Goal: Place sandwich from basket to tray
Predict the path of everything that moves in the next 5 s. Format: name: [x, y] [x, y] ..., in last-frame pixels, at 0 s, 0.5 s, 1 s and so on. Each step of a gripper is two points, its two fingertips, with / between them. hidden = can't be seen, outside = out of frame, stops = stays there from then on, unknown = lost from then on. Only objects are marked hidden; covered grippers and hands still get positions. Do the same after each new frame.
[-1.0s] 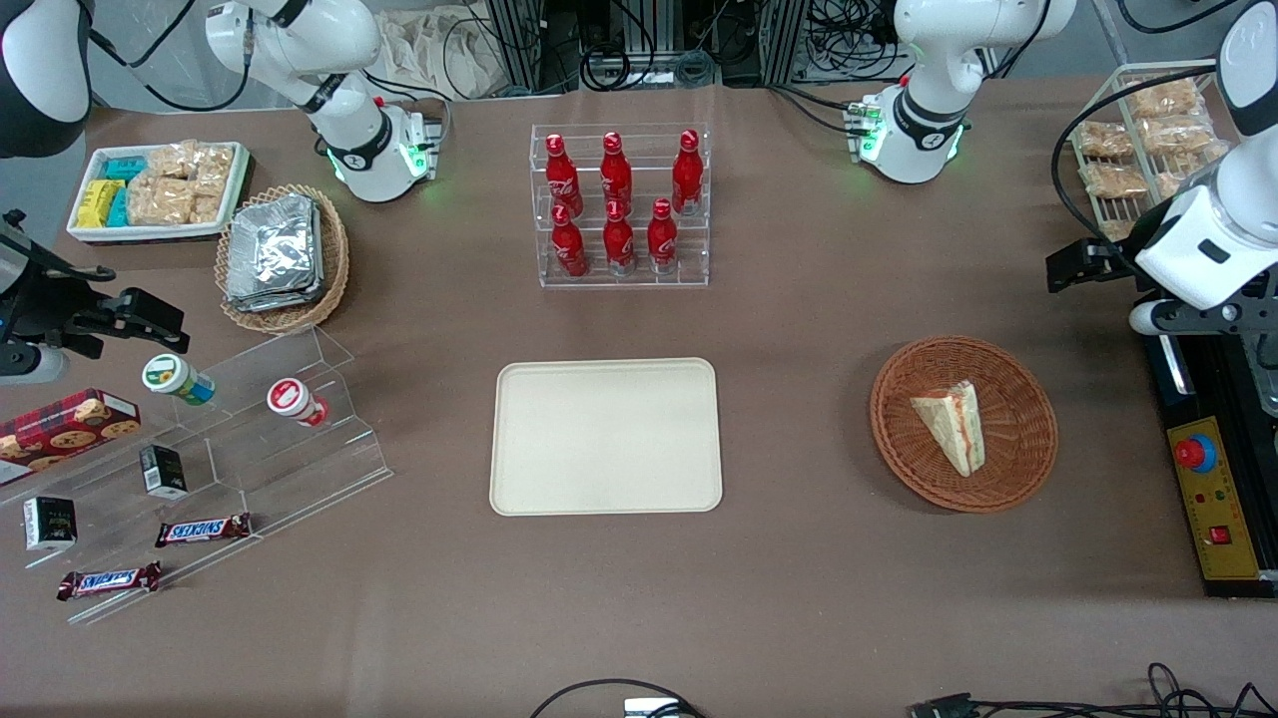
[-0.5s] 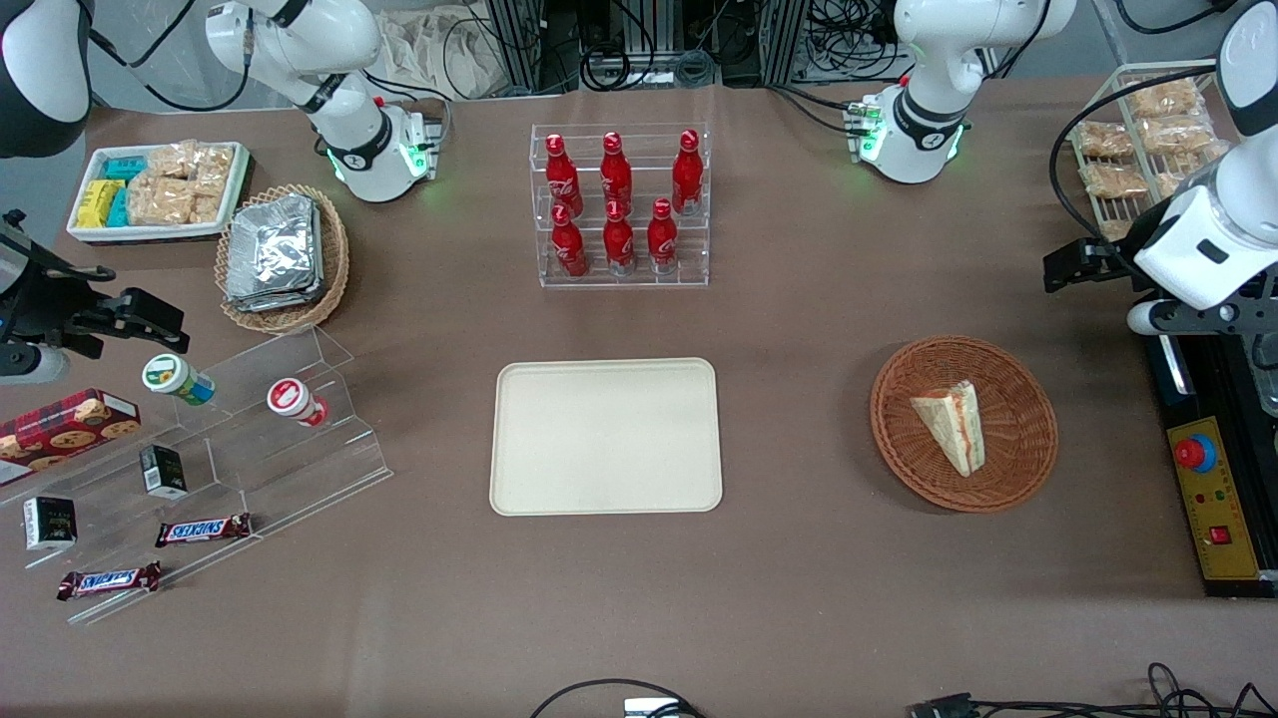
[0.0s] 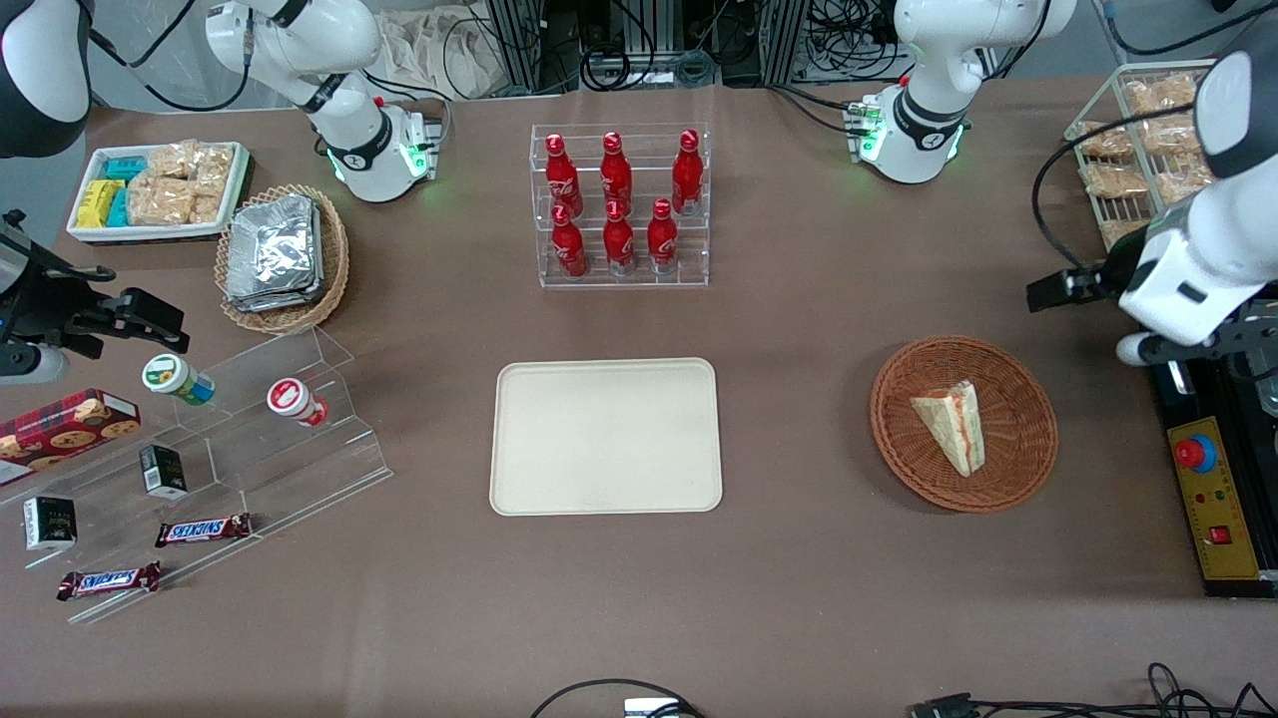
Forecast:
wrapped triangular sandwich: [952, 425] [952, 425] [952, 425] [952, 425] [947, 421] [942, 416] [885, 422] [803, 433] [721, 443] [692, 447] [691, 447]
gripper: [1034, 303]/[1109, 291] [983, 379]/[1043, 356] [958, 408]/[1009, 385] [937, 424]/[983, 401] [934, 426]/[966, 408] [932, 417]/[951, 411] [855, 411]/[869, 412] [734, 432]/[746, 433] [690, 437]/[700, 437] [685, 434]/[695, 434] [668, 440]/[710, 439]

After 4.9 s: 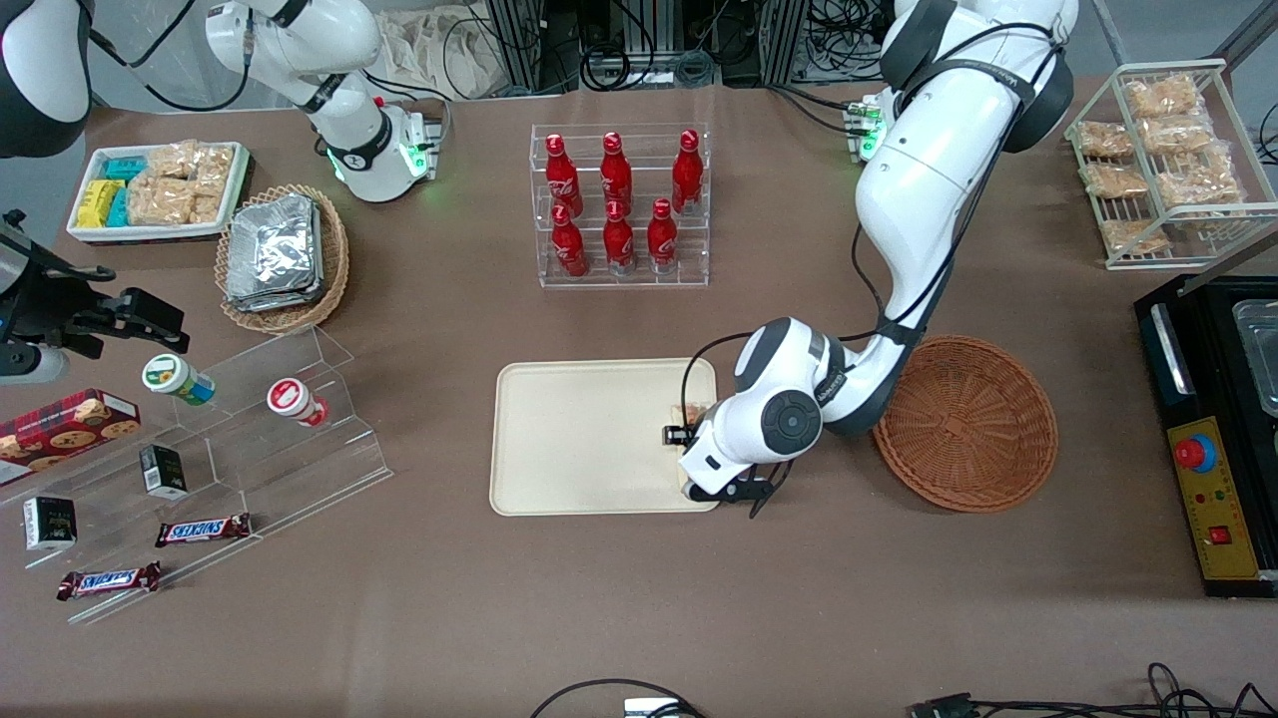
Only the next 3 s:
gripper: [673, 438]/[706, 437] [669, 448]/[724, 446] [884, 397]/[955, 391] [1046, 296]/[1129, 291] [1018, 281]/[1095, 276] [1053, 280]/[1132, 270] [1053, 283]/[1132, 274]

